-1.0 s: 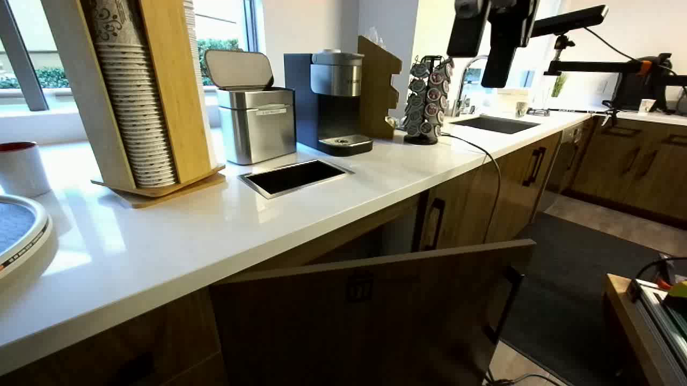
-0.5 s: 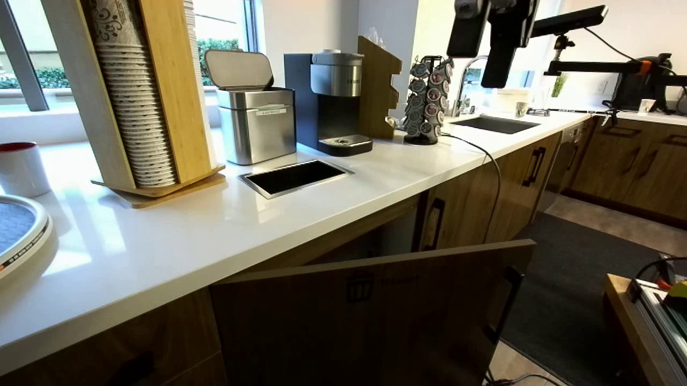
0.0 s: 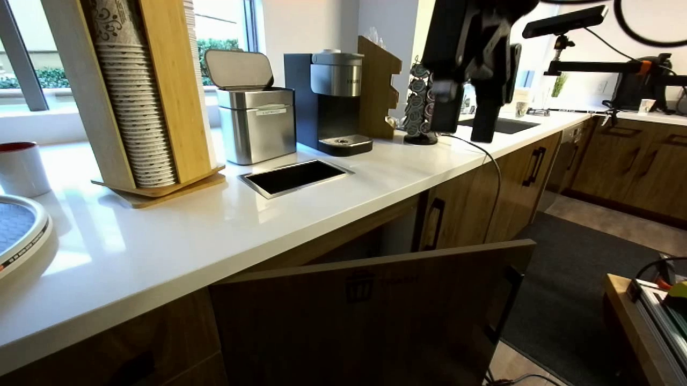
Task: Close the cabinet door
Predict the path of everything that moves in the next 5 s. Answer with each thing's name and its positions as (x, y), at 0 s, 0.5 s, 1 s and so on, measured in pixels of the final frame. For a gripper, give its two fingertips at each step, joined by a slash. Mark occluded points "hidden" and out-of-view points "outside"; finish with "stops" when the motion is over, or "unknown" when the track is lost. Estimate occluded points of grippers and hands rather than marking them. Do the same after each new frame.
dark wooden cabinet door: (365, 320) (365, 320) (365, 320) (365, 320) (365, 320) (365, 319) (357, 314) (341, 308) (322, 303) stops
gripper: (478, 142)/(444, 135) (453, 236)/(421, 244) (437, 278)/(428, 281) (440, 283)/(440, 283) (441, 275)/(441, 275) (438, 271)/(437, 271) (424, 265)/(424, 265) (407, 246)/(407, 246) (403, 247)/(403, 247) (445, 280)/(437, 285) (497, 280)/(483, 305)

